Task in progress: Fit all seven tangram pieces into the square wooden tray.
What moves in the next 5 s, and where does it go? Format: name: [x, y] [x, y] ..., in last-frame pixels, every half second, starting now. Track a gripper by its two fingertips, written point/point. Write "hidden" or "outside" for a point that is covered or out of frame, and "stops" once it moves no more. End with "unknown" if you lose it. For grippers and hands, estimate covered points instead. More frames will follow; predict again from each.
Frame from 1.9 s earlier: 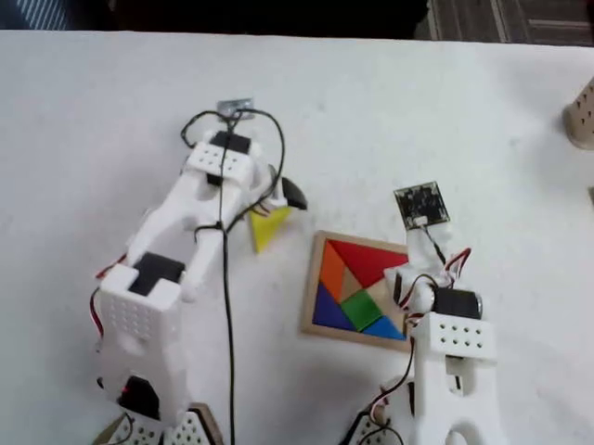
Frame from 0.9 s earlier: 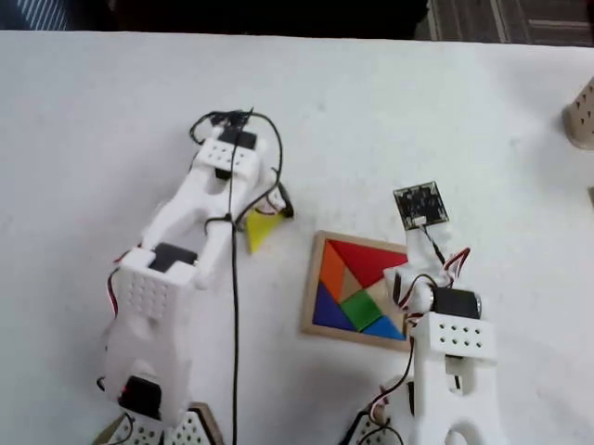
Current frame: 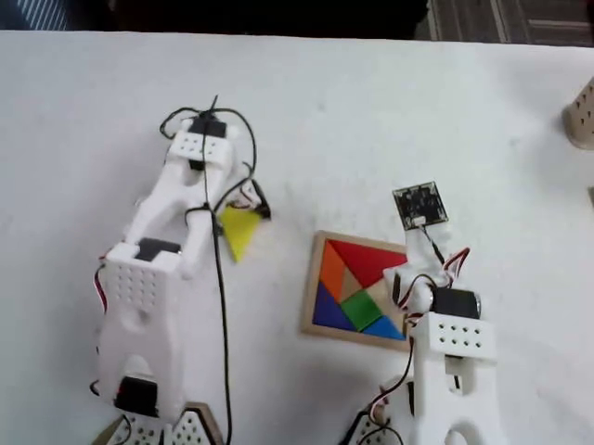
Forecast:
yellow triangle tangram piece: [238, 227] [233, 229] [233, 229] [230, 229] [220, 211] [212, 197] [208, 192] stops
left gripper: [268, 218]/[220, 226] [265, 222]/[213, 228] [267, 222]/[211, 229] [260, 224]/[210, 228] [239, 222]/[207, 223] [230, 206]/[202, 205] [234, 180]/[196, 183] [236, 163]/[192, 167] [235, 178]/[192, 179] [231, 175]/[188, 175] [226, 176]/[186, 175]
right gripper: [398, 274]/[414, 270] [397, 274]/[413, 270] [397, 274]/[413, 270] [397, 276]/[412, 271] [395, 277]/[410, 272] [392, 279]/[408, 273] [390, 281]/[405, 274] stops

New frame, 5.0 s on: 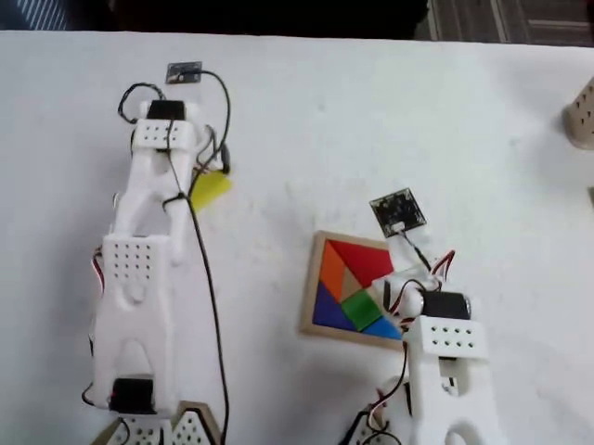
yellow triangle tangram piece: [205, 189] [204, 215] [203, 231] [202, 238] [199, 244] stops
left gripper: [226, 173]/[186, 173] [225, 202]/[184, 200] [225, 222]/[184, 216] [226, 233]/[182, 223] [223, 245]/[181, 228] [225, 254]/[183, 226] [223, 263]/[186, 225] [226, 263]/[187, 224] [219, 269]/[188, 225] [212, 275]/[189, 227] [207, 279]/[191, 228]

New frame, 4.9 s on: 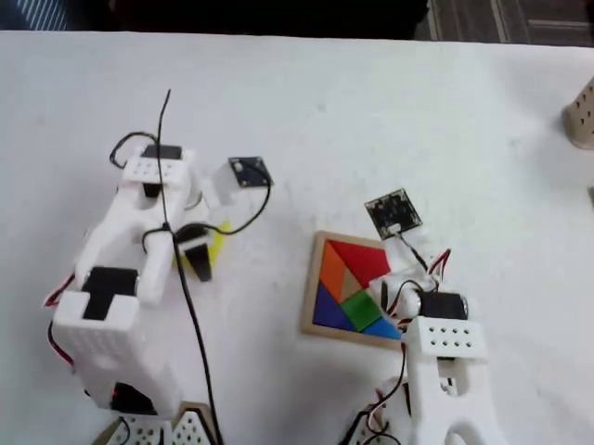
yellow triangle tangram piece: [201, 246] [204, 242] [204, 241] [205, 240] [205, 237] [205, 234] [205, 234] [205, 233] [205, 227] [202, 217] [198, 215]
left gripper: [206, 280]/[190, 228] [210, 275]/[192, 228] [209, 273]/[192, 227] [210, 270]/[192, 226] [208, 257]/[192, 222] [204, 243]/[191, 216] [208, 253]/[190, 215] [212, 260]/[192, 218] [209, 257]/[191, 217] [204, 245]/[191, 213] [204, 250]/[181, 205]

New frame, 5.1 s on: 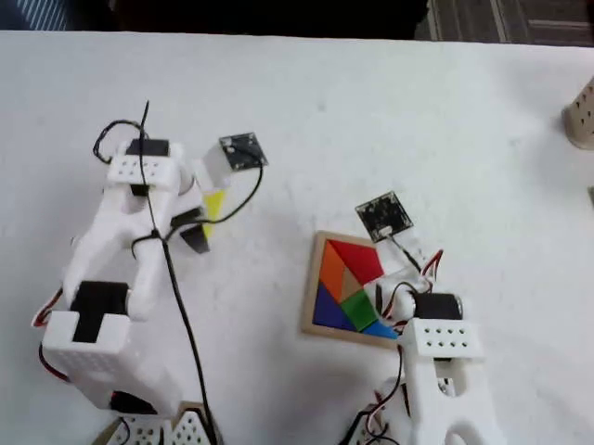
yellow triangle tangram piece: [198, 215] [199, 215] [204, 215] [207, 217] [211, 220] [211, 219] [207, 216] [199, 212] [181, 218] [160, 225] [160, 225]
left gripper: [204, 252]/[179, 203] [205, 254]/[181, 201] [206, 248]/[186, 203] [206, 245]/[188, 203] [229, 242]/[192, 202] [231, 243]/[194, 203] [224, 229]/[194, 201] [215, 218]/[193, 200] [191, 208]/[162, 197] [163, 198]/[122, 192] [158, 218]/[110, 215]

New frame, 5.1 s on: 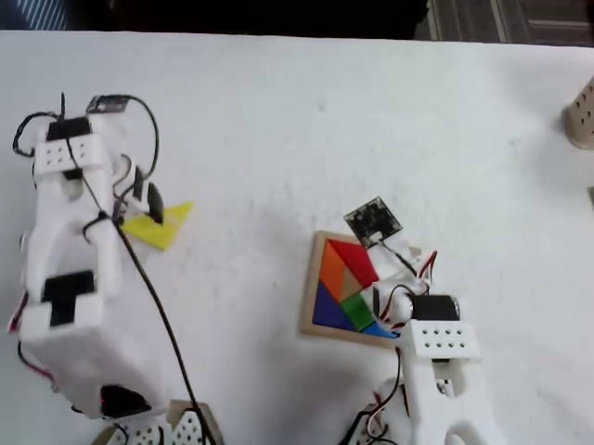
yellow triangle tangram piece: [160, 225] [160, 225] [160, 225] [160, 225] [160, 225] [161, 224] [162, 224] [162, 224] [147, 223] [119, 234] [100, 254]
left gripper: [160, 223]/[110, 220] [165, 205]/[117, 232] [169, 229]/[128, 223] [174, 253]/[138, 215] [176, 265]/[145, 210] [174, 261]/[147, 211] [173, 255]/[147, 210] [171, 247]/[146, 206] [164, 232]/[128, 208] [135, 224]/[90, 222] [95, 220]/[50, 234]

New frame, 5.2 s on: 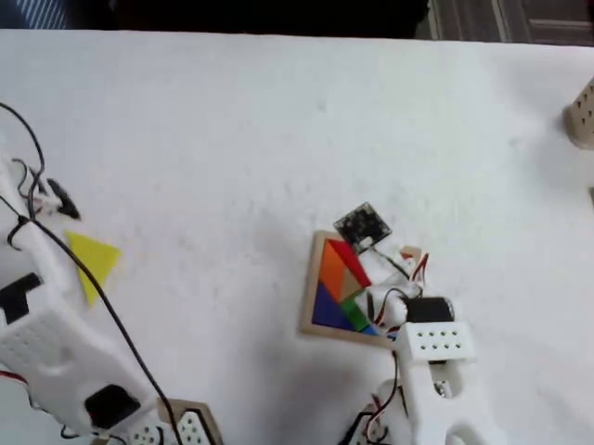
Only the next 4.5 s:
left gripper: [79, 219]/[33, 238] [132, 230]/[69, 247] [138, 243]/[72, 253] [134, 251]/[69, 258] [131, 254]/[68, 259] [128, 255]/[67, 259] [142, 244]/[70, 258] [145, 240]/[72, 258] [145, 238]/[73, 258] [137, 241]/[73, 259]
right gripper: [369, 293]/[383, 284] [365, 299]/[378, 288] [365, 299]/[378, 288] [365, 299]/[378, 288] [365, 299]/[378, 288] [361, 300]/[374, 290] stops

